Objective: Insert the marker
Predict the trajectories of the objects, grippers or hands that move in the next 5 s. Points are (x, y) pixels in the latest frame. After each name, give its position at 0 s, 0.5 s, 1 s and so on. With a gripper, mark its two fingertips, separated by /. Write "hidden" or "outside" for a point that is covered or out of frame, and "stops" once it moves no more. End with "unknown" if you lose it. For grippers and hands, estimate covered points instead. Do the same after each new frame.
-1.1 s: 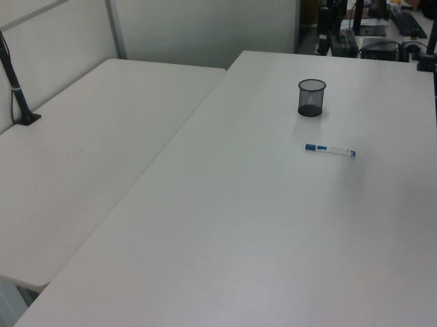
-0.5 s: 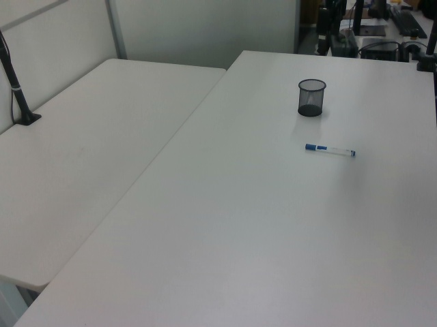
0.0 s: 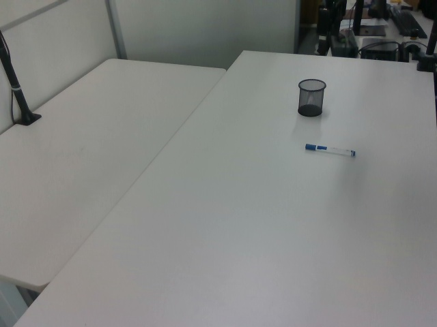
blue and white marker: (330, 150) (330, 150) (330, 150) (330, 150) (330, 151) (330, 151) (330, 151) (330, 150) (327, 143) (321, 112) (314, 76)
gripper: (333, 37)/(323, 49) (327, 66)/(323, 82) (325, 107)/(321, 125) (315, 140)/(309, 154) (307, 139)/(307, 140) (307, 122)/(306, 122) (319, 129)/(310, 141) (319, 140)/(313, 148) (316, 145)/(314, 147) (307, 104)/(305, 106) (306, 61)/(305, 63)

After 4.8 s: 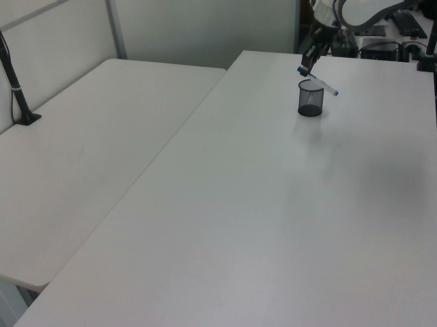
blue and white marker: (318, 81) (309, 69) (302, 67) (303, 72) (305, 73) (306, 73) (309, 92) stops
gripper: (305, 74)/(303, 76) (300, 54)/(298, 56) (293, 58)/(291, 60) (294, 62)/(293, 64) (296, 64)/(294, 66) (296, 63)/(295, 66) (300, 58)/(294, 68) (302, 48)/(295, 59) (326, 35)/(322, 42) (363, 13)/(365, 12) (379, 0)/outside

